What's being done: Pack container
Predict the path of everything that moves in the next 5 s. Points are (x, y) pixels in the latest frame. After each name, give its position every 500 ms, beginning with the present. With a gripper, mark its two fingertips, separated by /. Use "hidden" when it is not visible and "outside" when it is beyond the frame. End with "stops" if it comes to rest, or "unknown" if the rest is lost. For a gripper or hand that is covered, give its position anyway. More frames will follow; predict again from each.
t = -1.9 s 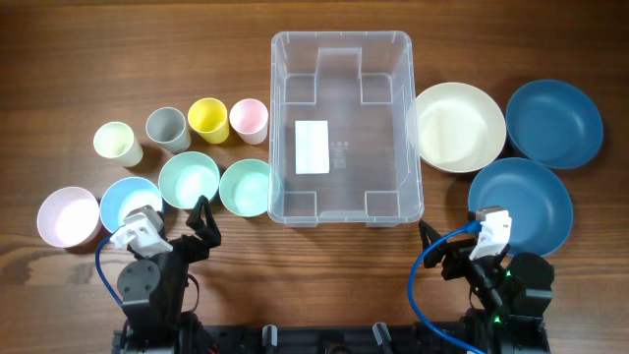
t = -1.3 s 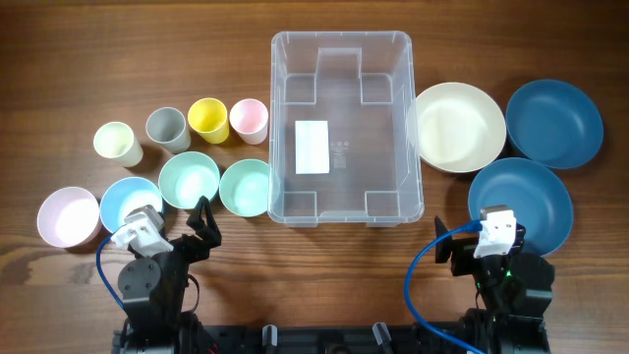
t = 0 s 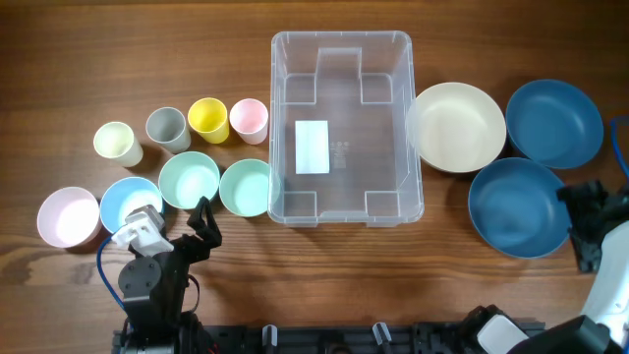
large dark blue bowl: (520, 207) (526, 195) (537, 156) (385, 79) (342, 110) (341, 121) stops
large dark blue bowl: (554, 124) (556, 119) (558, 115) (558, 115) (558, 115) (558, 115) (561, 130) (562, 134) (562, 134) (571, 132) (424, 124)
robot's right gripper: (566, 204)/(582, 254) (536, 241)/(538, 251) (560, 212)/(560, 212) (417, 62)/(417, 62) (372, 76)/(386, 77) (576, 75)/(603, 98) (550, 143)/(567, 163) (606, 142)/(624, 171) (588, 167)/(598, 184) (593, 173)/(593, 173) (392, 94)/(393, 94)

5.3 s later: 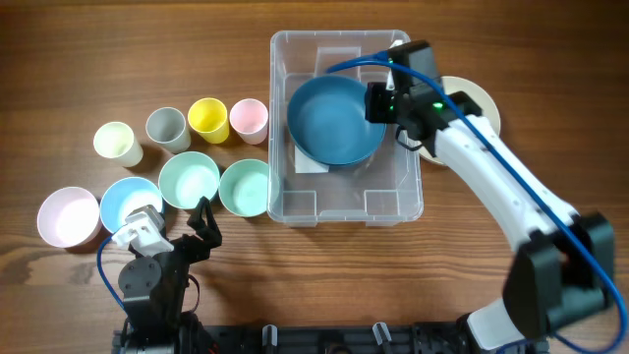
large dark blue bowl: (341, 121) (340, 121) (338, 121) (338, 121) (337, 121) (338, 120) (343, 111) (355, 92) (361, 94) (361, 94) (368, 92)
large dark blue bowl: (336, 119) (337, 119) (337, 118) (337, 118) (337, 119) (337, 119) (343, 109) (355, 90) (361, 91) (361, 92) (368, 90)
large cream bowl: (451, 121) (451, 119) (451, 117) (446, 66) (339, 101) (337, 116) (342, 105) (355, 86) (361, 88) (361, 88) (369, 86)
clear plastic bin: (345, 129) (345, 129) (345, 129) (345, 129) (345, 129) (345, 129) (346, 125) (354, 109) (369, 110) stops
robot's right gripper: (369, 94)/(394, 94) (502, 109)/(527, 126) (483, 144)/(484, 145) (481, 78)/(482, 78) (371, 92)/(392, 96) (321, 145)/(321, 145) (318, 157)/(318, 157) (347, 127)/(366, 122) (413, 118)/(436, 121) (439, 112)/(457, 115) (428, 146)/(433, 148)

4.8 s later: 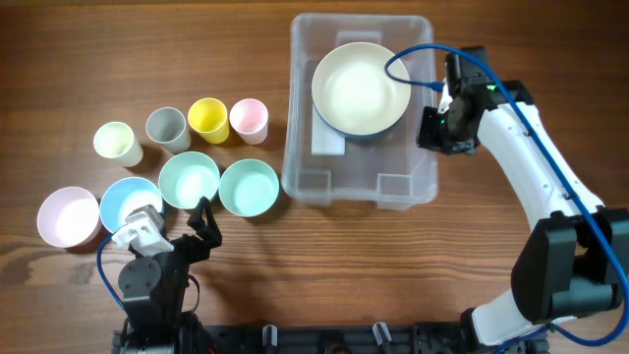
large dark blue bowl: (361, 94) (379, 88) (372, 87) stops
large dark blue bowl: (361, 92) (379, 86) (372, 85) stops
large cream bowl: (361, 88) (380, 82) (372, 81) stops
clear plastic bin: (361, 110) (379, 103) stops
robot's left gripper: (163, 214)/(205, 199) (163, 214)/(205, 199) (163, 214)/(205, 199) (163, 214)/(205, 199) (163, 214)/(205, 199) (163, 214)/(205, 199) (164, 213)/(205, 199) (79, 223)/(128, 186) (80, 208)/(119, 165) (34, 266)/(40, 221) (57, 247)/(63, 224)
robot's right gripper: (426, 143)/(429, 144) (442, 138)/(445, 138) (443, 124)/(445, 124) (439, 131)/(448, 131) (520, 63)/(570, 82) (609, 84)/outside stops

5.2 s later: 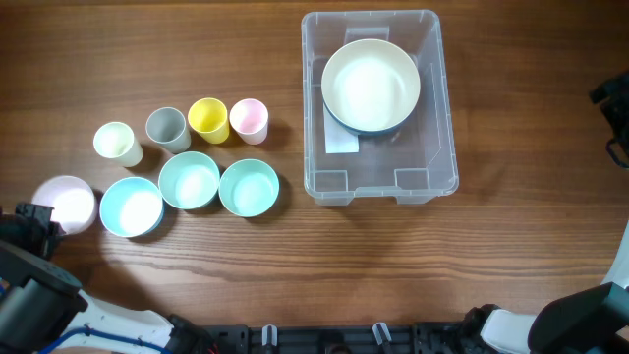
small pink bowl: (64, 206) (60, 111) (377, 118) (407, 141) (387, 159) stops
small light blue bowl: (132, 206) (132, 206) (132, 206) (132, 206) (132, 206) (132, 206) (132, 206) (127, 205) (208, 158) (356, 109) (389, 144)
robot's left gripper: (65, 235)/(65, 234) (61, 134)/(61, 133) (353, 114)/(354, 114) (382, 131)/(383, 131) (366, 131)/(386, 138) (265, 121)/(286, 119) (102, 213)/(121, 185) (126, 237)/(126, 237) (149, 160)/(149, 160) (342, 124)/(342, 124) (357, 137)/(370, 139)

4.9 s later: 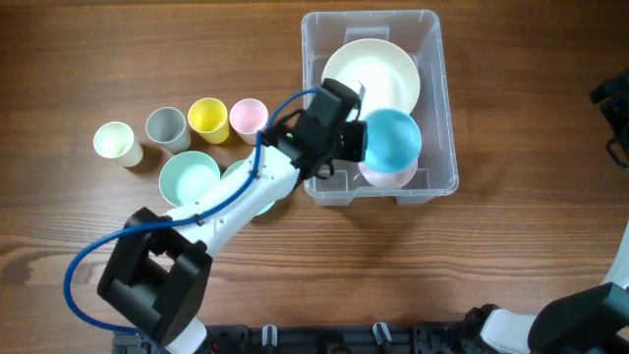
small light blue bowl: (389, 141) (388, 159) (388, 159) (388, 159) (388, 159) (388, 159) (388, 159) (388, 159) (388, 159) (388, 159) hidden
small mint green bowl: (190, 180) (190, 180) (190, 181) (193, 189) (254, 170) (388, 147) (389, 158) stops
small mint green bowl: (250, 188) (250, 188) (253, 188) (269, 189) (274, 190) (274, 190) (274, 190) (274, 190) (276, 175) (302, 124) (385, 150)
robot's left gripper: (359, 134)/(362, 135) (238, 110)/(265, 106) (162, 208)/(182, 190) (173, 211)/(173, 211) (222, 127)/(222, 127) (356, 141)/(356, 141) (344, 133)/(360, 137) (221, 180)/(239, 173) (248, 203)/(249, 202) (278, 103)/(278, 103) (354, 143)/(361, 144)

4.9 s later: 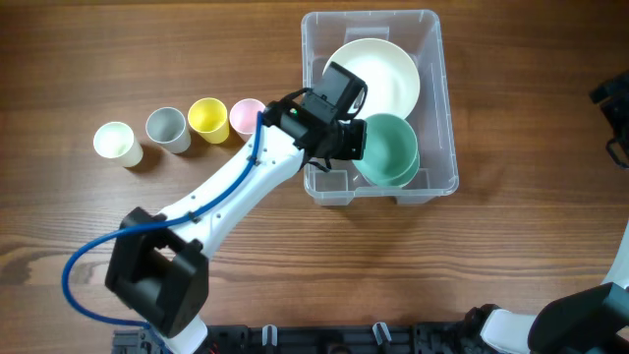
cream cup: (118, 144) (118, 144) (118, 144) (118, 144) (118, 144) (119, 143) (208, 83) (354, 117) (342, 135) (336, 146) (332, 147)
robot's left gripper: (354, 143)/(355, 143) (330, 107)/(336, 107) (367, 147)/(378, 149) (347, 146)/(361, 149) (108, 132)/(130, 116) (108, 159)/(114, 153) (127, 106)/(127, 106) (339, 123)/(339, 123) (329, 137)/(330, 137) (315, 124)/(334, 126) (183, 123)/(208, 113)

